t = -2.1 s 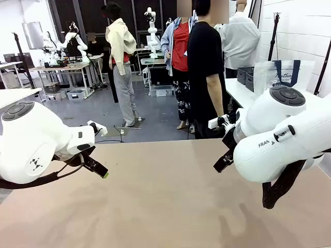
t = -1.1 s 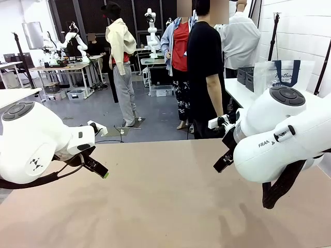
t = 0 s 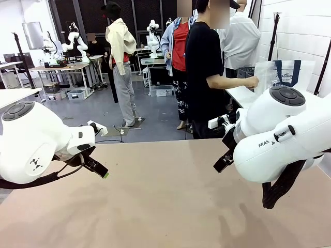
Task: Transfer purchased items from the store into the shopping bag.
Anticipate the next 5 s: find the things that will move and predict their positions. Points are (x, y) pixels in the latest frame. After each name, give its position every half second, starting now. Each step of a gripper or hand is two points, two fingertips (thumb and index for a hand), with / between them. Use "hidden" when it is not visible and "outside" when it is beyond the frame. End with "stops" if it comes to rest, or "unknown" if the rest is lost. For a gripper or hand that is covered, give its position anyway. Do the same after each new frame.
translucent white shopping bag with blue handles: (283, 83) (287, 82) (288, 82) (286, 82) (269, 79) (242, 81) (205, 105) (174, 130) (164, 143) (162, 148) (161, 152)
hand on the left: (257, 78)/(259, 81) (261, 75)/(264, 78) (264, 74)/(267, 77) (261, 73)/(264, 75) (239, 67)/(242, 70) (208, 73)/(211, 76) (183, 86)/(185, 90) (164, 104)/(164, 110) (155, 115)/(156, 122) (153, 120)/(154, 126) (151, 123)/(151, 130)
hand on the right: outside outside outside (253, 86)/(256, 91) (236, 84)/(241, 90) outside (203, 120)/(204, 130) (193, 135)/(195, 145) (190, 138)/(192, 149) (195, 129)/(198, 138) (203, 123)/(207, 131)

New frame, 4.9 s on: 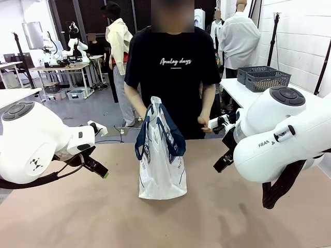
dark gray plastic basket: (267, 82) (267, 82) (267, 82) (267, 82) (267, 82) (267, 82) (268, 82) (268, 82) (264, 74) (260, 85) (264, 91)
brown spiral notebook: (266, 83) (266, 83) (266, 83) (266, 83) (266, 83) (266, 83) (267, 83) (267, 83) (263, 78) (258, 88) (260, 95)
hand on the left: (151, 123)/(152, 130) (151, 122)/(149, 129) (157, 123)/(155, 130) (181, 133)/(178, 140) (210, 133)/(208, 139) (231, 126)/(228, 132) (239, 103)/(236, 111) (242, 99)/(238, 106) (246, 88)/(243, 95) (248, 85)/(245, 95) (247, 91)/(244, 101)
hand on the right: (199, 121)/(202, 129) (216, 128)/(221, 135) (213, 123)/(217, 130) (203, 101)/(205, 106) outside (247, 79)/(249, 84) (252, 74)/(251, 81) (252, 75)/(251, 81) (245, 69)/(247, 75) (238, 73)/(241, 78) (240, 79)/(242, 84)
robot's left gripper: (106, 176)/(90, 167) (106, 176)/(90, 167) (106, 176)/(90, 167) (115, 170)/(99, 161) (126, 129)/(110, 129) (131, 116)/(116, 118) (141, 113)/(123, 118) (148, 108)/(130, 117) (152, 114)/(134, 123) (154, 118)/(136, 127) (156, 123)/(139, 131)
robot's right gripper: (234, 158)/(217, 171) (234, 158)/(217, 171) (234, 158)/(217, 171) (226, 152)/(208, 164) (221, 114)/(201, 121) (215, 102)/(194, 107) (202, 103)/(180, 104) (182, 102)/(160, 100) (177, 111)/(155, 106) (178, 116)/(155, 112) (177, 120)/(155, 116)

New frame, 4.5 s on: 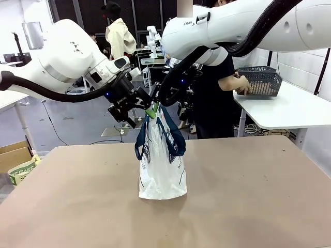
translucent white shopping bag with blue handles: (161, 152) (161, 151) (161, 150) (161, 149) (163, 143) (161, 146) (160, 145) (161, 147) stops
dark gray plastic basket: (260, 85) (264, 91) (268, 96) (272, 102) (257, 119) (251, 136) (253, 148) (256, 155) (257, 160) stops
brown spiral notebook: (258, 88) (260, 95) (262, 101) (264, 108) (248, 123) (241, 134) (241, 144) (241, 151) (240, 150) (235, 135) (231, 120)
small red and white package: hidden hidden hidden hidden hidden (262, 143) (265, 158) (268, 161) stops
small red and black tool: hidden hidden hidden hidden hidden hidden (258, 145) (260, 151) (262, 154) stops
yellow stationery item: hidden hidden hidden hidden (254, 132) (245, 151) (247, 167) (250, 177) (251, 183) stops
hand on the left: (248, 85)/(245, 95) (247, 91)/(244, 101) (246, 96)/(244, 106) (245, 102)/(243, 112) (226, 112)/(224, 122) (221, 122)/(219, 132) (219, 130)/(217, 142) (221, 129)/(215, 143) (221, 124)/(215, 138) (217, 114)/(215, 125) (214, 104)/(216, 112)
hand on the right: (238, 73)/(241, 78) (240, 79)/(242, 84) (241, 84)/(242, 89) (243, 90)/(243, 95) (241, 107)/(235, 105) (234, 114)/(244, 118) (232, 121)/(243, 125) (236, 112)/(240, 120) (237, 105)/(236, 115) (232, 104)/(230, 110) (228, 103)/(224, 104)
robot's left gripper: (154, 118)/(136, 127) (156, 123)/(139, 131) (152, 127)/(143, 131) (138, 130)/(137, 130) (127, 132)/(127, 132) (117, 135)/(117, 135) (117, 134)/(117, 134) (123, 140)/(123, 140) stops
robot's right gripper: (178, 116)/(155, 112) (177, 120)/(155, 116) (170, 128)/(157, 126) (178, 130)/(177, 130) (200, 129)/(200, 129) (205, 131)/(205, 131) (203, 130)/(202, 131) (199, 132)/(199, 132) stops

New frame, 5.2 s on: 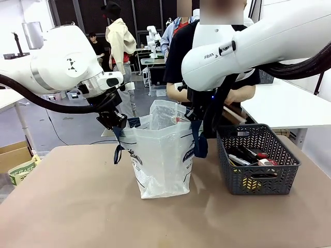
brown spiral notebook: (229, 114) (231, 112) (233, 111) (218, 103) (199, 94) (164, 76) (151, 86) (156, 99) (165, 110) (163, 122) (162, 134)
black stapler: (246, 154) (246, 154) (246, 154) (246, 154) (246, 153) (241, 117) (231, 99) hidden hidden hidden (147, 56)
small red and white package: (268, 163) (267, 159) (267, 155) hidden hidden hidden hidden hidden hidden hidden hidden
hand on the left: (213, 100)/(216, 107) (212, 100)/(216, 107) (212, 101)/(215, 107) (200, 95)/(202, 102) (185, 88)/(187, 95) (149, 70)/(147, 77) (139, 77)/(130, 83) (143, 92)/(133, 99) (150, 111)/(143, 121) (145, 84)/(140, 94) (141, 58)/(138, 67)
hand on the right: (227, 102)/(221, 102) (239, 126)/(243, 129) (251, 149)/(264, 157) (239, 149)/(253, 152) (239, 150)/(255, 154) (243, 113)/(246, 124) (230, 96)/(225, 105) (223, 93)/(220, 98) outside outside (148, 47)/(145, 65)
robot's left gripper: (123, 139)/(123, 139) (123, 139)/(123, 139) (127, 130)/(127, 130) (125, 134)/(124, 134) (125, 134)/(124, 134) (125, 134)/(124, 134) (125, 134)/(124, 134) (125, 134)/(124, 134) (125, 134)/(124, 134) (124, 134)/(124, 134) (122, 135)/(122, 135)

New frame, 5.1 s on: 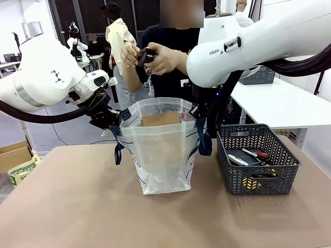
brown spiral notebook: (161, 137) (161, 143) (163, 158) (163, 161) stops
black stapler: (147, 56) (152, 106) hidden hidden hidden hidden hidden hidden hidden hidden hidden
white marker with blue cap: (238, 161) (238, 161) (238, 161) (238, 161) (238, 161) (241, 157) (249, 157) (251, 157) (242, 145) hidden hidden
black scissors: (255, 166) (255, 166) (255, 166) (255, 166) (255, 166) (255, 166) (255, 166) (255, 166) (253, 158) hidden hidden
small red and black tool: (262, 156) (262, 156) (262, 156) (262, 156) hidden (261, 158) hidden (263, 157) (263, 158) (257, 132) (213, 98)
yellow and black utility knife: (267, 167) (267, 167) (267, 167) (267, 167) (267, 167) (267, 167) (267, 167) (267, 167) (267, 167) (254, 147) (203, 106)
hand on the left: (140, 53)/(137, 62) (138, 61)/(136, 70) (153, 74)/(153, 83) (190, 93)/(190, 101) (227, 137)/(226, 145) (245, 156)/(242, 165) (254, 157)/(251, 167) (256, 158)/(254, 168) (247, 144)/(245, 156) (209, 106)/(208, 115) (171, 86)/(168, 95)
hand on the right: (148, 47)/(145, 65) (146, 101)/(158, 112) (163, 74)/(167, 87) (225, 111)/(231, 117) (244, 145)/(259, 150) (251, 156)/(266, 163) (256, 157)/(267, 164) (257, 156)/(268, 163) (257, 155)/(268, 162) (250, 137)/(259, 139) (206, 98)/(211, 104)

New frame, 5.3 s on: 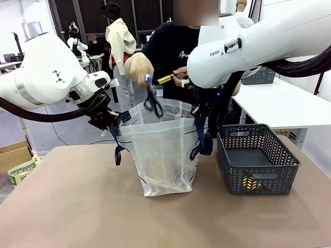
white marker with blue cap: (144, 75) (140, 111) hidden (179, 179) stops
black scissors: (152, 100) (145, 138) (152, 167) (157, 175) (157, 175) hidden hidden hidden hidden hidden hidden
white pen with black cap: hidden (158, 85) (156, 96) hidden hidden hidden hidden hidden hidden hidden hidden
small red and black tool: (182, 76) (161, 91) (161, 104) (158, 115) hidden hidden hidden hidden hidden hidden hidden
yellow and black utility knife: (168, 79) (151, 105) (154, 120) (160, 151) (167, 185) (168, 185) stops
yellow stationery item: (251, 183) (251, 183) (251, 183) (251, 183) (251, 183) (251, 183) (251, 183) (251, 183) (251, 183) (254, 183) (258, 180)
yellow pencil: hidden hidden hidden hidden hidden hidden (236, 167) (241, 166) (249, 163) (256, 172) (259, 173)
hand on the left: (149, 78)/(145, 87) (145, 111)/(137, 122) (148, 114)/(138, 123) (147, 95)/(141, 109) (160, 79)/(154, 91) (190, 113)/(189, 122) (219, 147)/(224, 154) (236, 161)/(240, 168) (245, 162)/(243, 171) (252, 169)/(249, 178) (260, 169)/(256, 178)
hand on the right: (174, 72)/(176, 83) (154, 87)/(157, 98) (153, 102)/(157, 111) (150, 112)/(157, 119) (150, 103)/(156, 111) (192, 125)/(198, 131) (233, 146)/(240, 151) (254, 158)/(263, 162) (261, 162)/(274, 166) (247, 151)/(255, 156) (243, 147)/(249, 152)

